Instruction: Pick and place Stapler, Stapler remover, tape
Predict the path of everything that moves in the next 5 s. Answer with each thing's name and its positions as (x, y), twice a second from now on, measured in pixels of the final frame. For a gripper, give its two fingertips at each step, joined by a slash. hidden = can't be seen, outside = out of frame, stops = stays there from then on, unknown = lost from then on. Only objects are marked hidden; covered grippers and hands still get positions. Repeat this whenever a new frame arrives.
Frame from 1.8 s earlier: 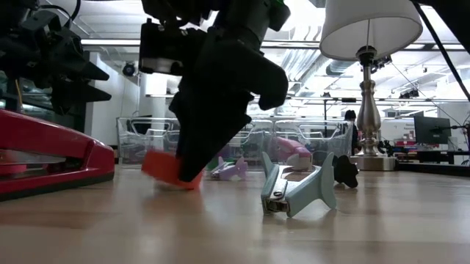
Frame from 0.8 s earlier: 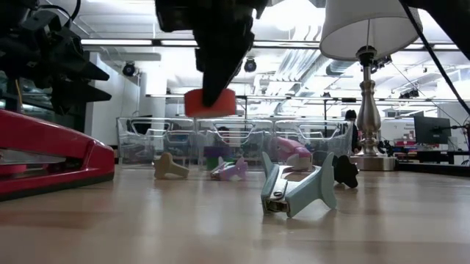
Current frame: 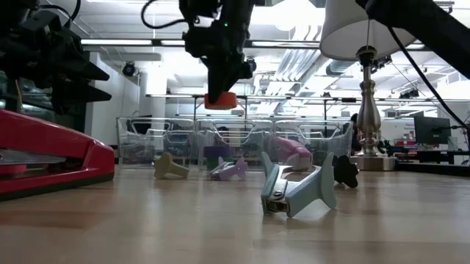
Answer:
red tape roll: (220, 101) (225, 111) (224, 134) (222, 146) (220, 148) (219, 150) (218, 152) hidden hidden hidden hidden
robot's right gripper: (214, 103)/(216, 103) (218, 111)/(220, 111) (216, 137)/(218, 138) (206, 143)/(210, 145) (206, 143)/(213, 146) (205, 142)/(213, 145) (205, 126)/(212, 130) (216, 84)/(222, 89) (272, 83)/(275, 86) (299, 70)/(299, 74) (303, 62)/(302, 71)

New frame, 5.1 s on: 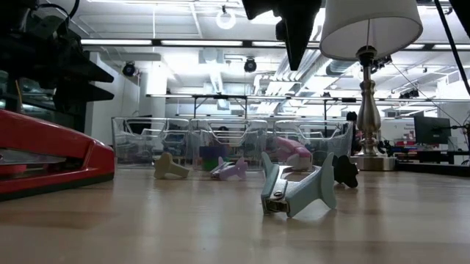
robot's right gripper: (304, 62)/(301, 70) (306, 59)/(302, 66) (328, 103)/(317, 109) (348, 144)/(331, 150) (347, 143)/(326, 153) (339, 154)/(322, 161) (382, 180)/(359, 183) (356, 179)/(336, 178) (360, 183)/(337, 179) (356, 183)/(340, 177) (350, 180)/(344, 178)

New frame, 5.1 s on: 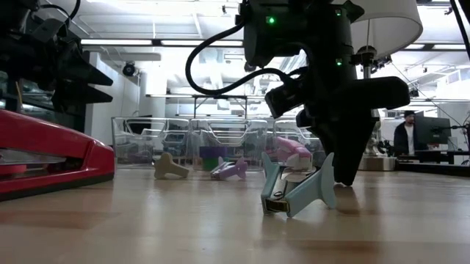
black staple remover: (335, 172) (318, 164) (245, 112) (191, 55) (173, 35) (171, 34) (169, 33) (168, 33) (168, 34) (168, 43) (162, 68)
robot's left gripper: (111, 100)/(111, 86) (111, 98)/(110, 83) (121, 69)/(115, 50) (139, 43)/(133, 24) (165, 31)/(162, 16) (170, 31)/(167, 15) (169, 26)/(168, 20) (168, 28)/(167, 23) (168, 29)/(168, 24) (168, 36)/(168, 32) (156, 59)/(159, 57)
robot's right gripper: (350, 180)/(344, 178) (338, 172)/(332, 171) (260, 121)/(260, 123) (192, 56)/(195, 60) (176, 43)/(180, 47) (173, 40)/(176, 44) (171, 38)/(175, 43) (171, 39)/(175, 43) (171, 39)/(176, 44) (179, 45)/(185, 50) (220, 52)/(226, 51)

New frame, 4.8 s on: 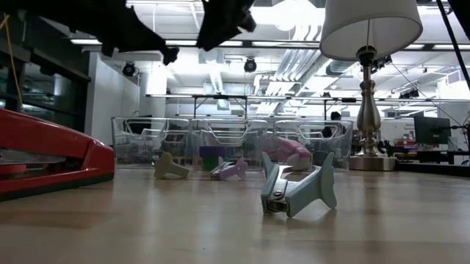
black staple remover: (166, 53) (157, 90) (153, 118) (160, 134) (160, 143) (160, 145) (159, 148) (158, 152) stops
robot's left gripper: (162, 47)/(165, 44) (154, 84)/(158, 82) (153, 115)/(157, 112) (162, 127)/(167, 126) (163, 137)/(168, 137) (160, 138)/(165, 137) (159, 146)/(165, 145) (155, 147)/(160, 147) (152, 148)/(163, 146) (160, 123)/(171, 121) (165, 103)/(176, 101)
robot's right gripper: (198, 47)/(205, 49) (245, 64)/(249, 64) (260, 76)/(262, 75) (259, 81)/(261, 82) (266, 86)/(269, 87) (265, 86)/(268, 87) (264, 85)/(267, 86) (263, 85)/(266, 86) (259, 82)/(261, 83) (258, 79)/(258, 82) (268, 82)/(268, 85)

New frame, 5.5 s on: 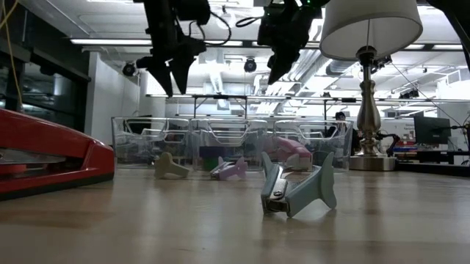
robot's left gripper: (172, 96)/(184, 94) (175, 90)/(182, 87) (172, 90)/(178, 88) (175, 90)/(178, 86) (164, 113)/(160, 108) (176, 130)/(165, 125) (177, 150)/(165, 148) (179, 158)/(168, 157) (169, 173)/(157, 175) (174, 172)/(163, 174) (170, 172)/(164, 174)
robot's right gripper: (272, 80)/(270, 84) (273, 79)/(270, 84) (289, 68)/(286, 73) (301, 64)/(298, 68) (321, 75)/(319, 80) stops

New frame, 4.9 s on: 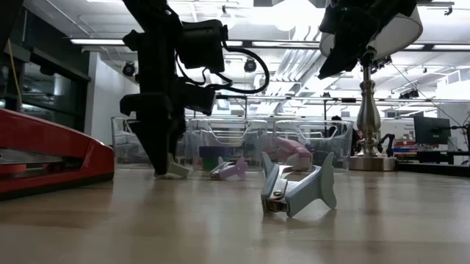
beige staple remover: (170, 166) (173, 167) (168, 158) (160, 128) (164, 110) (163, 123) (157, 145) (153, 155) (153, 158) stops
robot's left gripper: (171, 172)/(164, 174) (168, 172)/(165, 173) (163, 163)/(160, 163) (154, 130)/(151, 130) (156, 103)/(158, 104) (163, 122)/(166, 123) (150, 147)/(155, 148) (146, 156)/(152, 157) (144, 155)/(152, 157) (142, 155)/(151, 157) (151, 143)/(161, 144)

